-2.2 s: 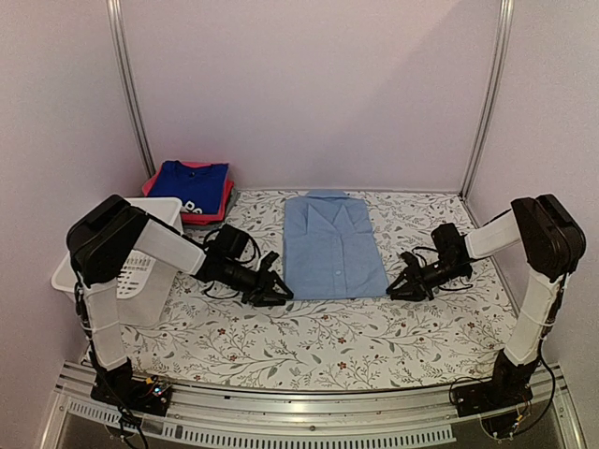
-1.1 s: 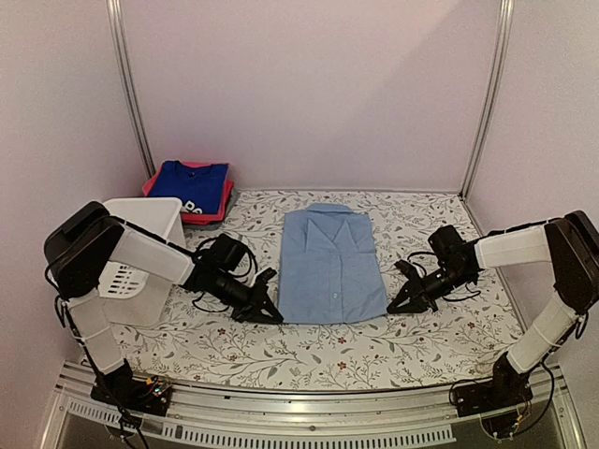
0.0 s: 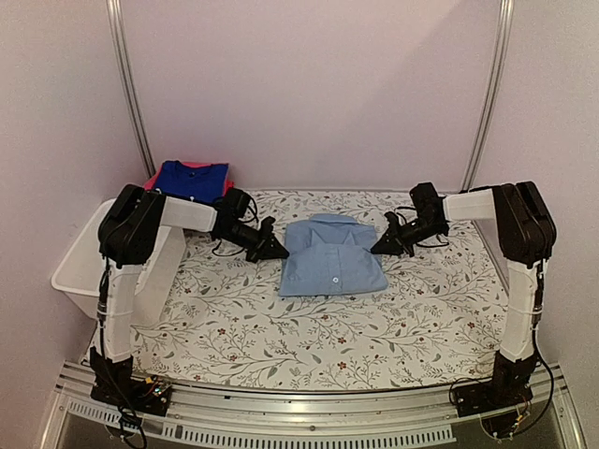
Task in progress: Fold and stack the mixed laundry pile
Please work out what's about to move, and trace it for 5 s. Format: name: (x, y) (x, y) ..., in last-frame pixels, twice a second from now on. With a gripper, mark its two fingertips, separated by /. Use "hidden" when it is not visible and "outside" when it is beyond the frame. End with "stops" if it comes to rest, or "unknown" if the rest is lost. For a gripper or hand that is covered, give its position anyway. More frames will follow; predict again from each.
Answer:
light blue button-up shirt: (332, 257) (335, 281) (339, 304) (344, 316) (346, 317) (339, 320) (323, 326) (327, 315) (332, 303) (336, 299) (324, 346)
robot's left gripper: (288, 256)/(288, 256) (286, 278)/(286, 278) (271, 309)/(271, 309) (282, 276)/(297, 269) (326, 295)/(336, 306) (325, 327)/(326, 328) (294, 328)/(294, 329) (306, 304)/(306, 304) (314, 293)/(314, 293) (323, 280)/(323, 280) (306, 335)/(306, 336)
robot's right gripper: (372, 251)/(373, 252) (372, 277)/(372, 277) (387, 315)/(388, 315) (394, 293)/(395, 294) (397, 314)/(397, 315) (394, 318)/(394, 318) (377, 306)/(386, 314) (339, 241)/(346, 246) (328, 274)/(334, 278) (327, 277)/(333, 280) (323, 317)/(329, 320)

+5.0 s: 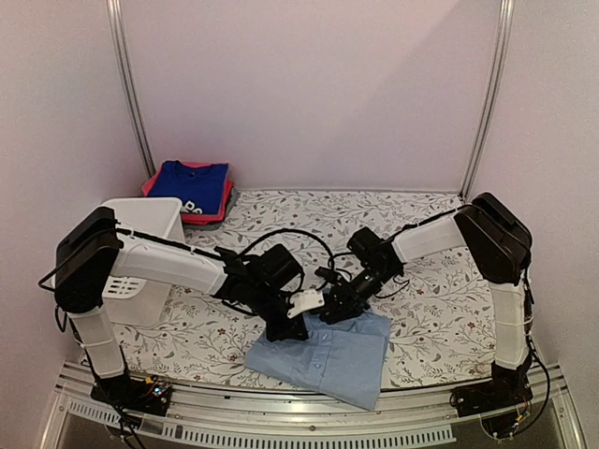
light blue button-up shirt: (323, 350) (323, 350) (324, 346) (325, 336) (324, 331) (325, 331) (325, 331) (325, 331) (332, 331) (336, 321) (334, 311)
robot's left gripper: (305, 337)/(305, 337) (305, 337)/(305, 338) (307, 330)/(307, 331) (316, 289)/(316, 289) (322, 285)/(322, 286) (301, 257)/(310, 272) (266, 279)/(278, 281) (272, 289)/(282, 289) (277, 286)/(285, 286) (278, 280)/(286, 278) (278, 275)/(287, 272)
robot's right gripper: (323, 317)/(329, 321) (326, 282)/(329, 284) (331, 302)/(333, 303) (330, 303)/(333, 304) (329, 298)/(331, 300) (360, 263)/(369, 270) (378, 301)/(391, 311) (378, 303)/(380, 304) (391, 310)/(391, 310) (375, 288)/(376, 288) (370, 281)/(370, 281)

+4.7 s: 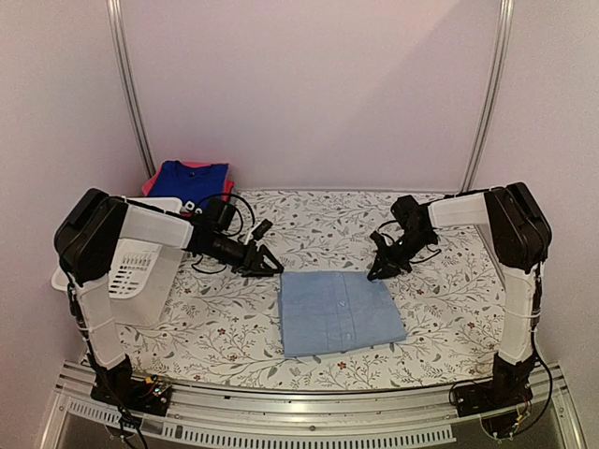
light blue button-up shirt: (338, 312) (330, 309) (321, 305) (316, 303) (316, 303) (316, 304) (316, 306) (316, 306) (316, 306) (316, 306) (320, 300)
robot's left gripper: (274, 274)/(283, 271) (282, 276)/(284, 275) (275, 272)/(275, 272) (247, 224)/(266, 218) (220, 163)/(238, 163) (288, 300)/(298, 293) (288, 333)/(300, 318) (304, 277)/(315, 265) (290, 295)/(305, 281) (302, 260)/(317, 246) (277, 260)/(291, 243)
robot's right gripper: (369, 279)/(370, 280) (371, 279)/(372, 279) (362, 275)/(363, 275) (357, 238)/(373, 247) (383, 167)/(397, 183) (330, 283)/(335, 306) (334, 316)/(342, 340) (322, 252)/(330, 276) (327, 271)/(339, 294) (327, 247)/(337, 271) (334, 243)/(343, 266)

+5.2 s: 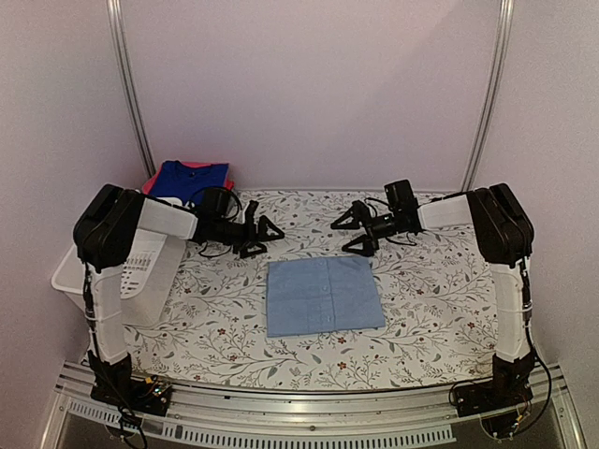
light blue button-up shirt: (323, 296) (323, 296) (323, 296) (323, 295) (324, 295) (325, 296) (326, 297) (326, 301) (362, 276) (448, 238) (439, 226)
robot's left gripper: (267, 249)/(284, 236) (323, 251)/(344, 274) (375, 301)/(384, 327) (378, 324)/(378, 326) (383, 306)/(383, 306) (383, 309)/(383, 309) (383, 313)/(383, 313) (378, 303)/(383, 319) (321, 250)/(342, 272) (299, 243)/(324, 263) (262, 239)/(290, 254)
robot's right gripper: (333, 227)/(344, 249) (381, 226)/(393, 249) (399, 265)/(411, 290) (399, 273)/(409, 298) (385, 286)/(395, 313) (366, 281)/(374, 305) (358, 276)/(363, 291) (354, 282)/(355, 283) (381, 251)/(382, 252) (469, 201)/(471, 202) (454, 185)/(456, 184)

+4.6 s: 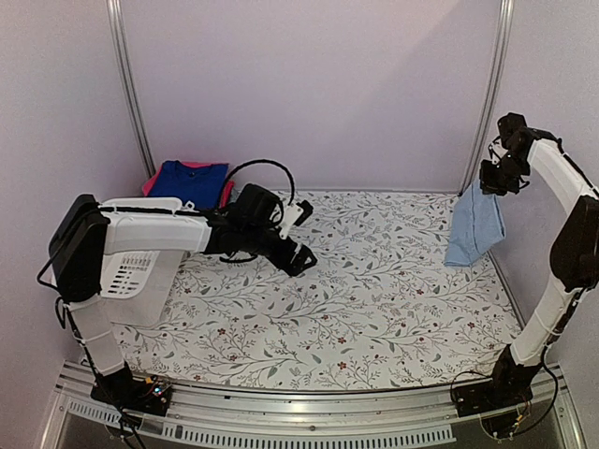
light blue button-up shirt: (475, 227) (427, 226) (379, 255) (350, 278) (350, 278) (344, 287) (340, 294) (340, 294) (337, 292) (330, 288) (328, 283)
robot's left gripper: (289, 243)/(315, 262) (252, 236)/(281, 247) (224, 235)/(254, 236) (224, 243)/(253, 239) (266, 241)/(295, 242) (266, 253)/(297, 254) (263, 269)/(287, 268) (279, 267)/(290, 265) (286, 266)/(287, 266) (278, 264)/(278, 264) (274, 255)/(274, 255)
robot's right gripper: (483, 191)/(485, 192) (415, 195)/(416, 194) (336, 269)/(338, 268) (292, 256)/(313, 253) (351, 221)/(369, 227) (355, 271)/(373, 275) (369, 245)/(382, 254) (380, 267)/(393, 271) (375, 271)/(389, 274) (378, 268)/(378, 268) (378, 257)/(378, 257)

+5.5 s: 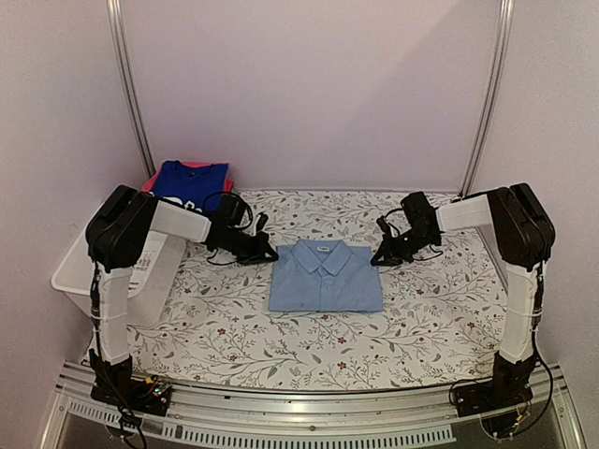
robot's left gripper: (275, 258)/(275, 258) (262, 245)/(272, 240) (271, 244)/(280, 237) (276, 249)/(283, 240) (272, 248)/(280, 239) (273, 244)/(281, 235) (277, 248)/(285, 239) (281, 244)/(286, 240) (277, 244)/(283, 237) (247, 245)/(263, 229) (237, 257)/(257, 238)
robot's right gripper: (373, 264)/(373, 264) (374, 235)/(383, 239) (338, 238)/(345, 242) (323, 272)/(331, 276) (323, 274)/(331, 277) (323, 274)/(331, 277) (323, 274)/(331, 278) (323, 275)/(331, 278) (324, 275)/(332, 278) (318, 260)/(328, 258) (274, 302)/(281, 294)

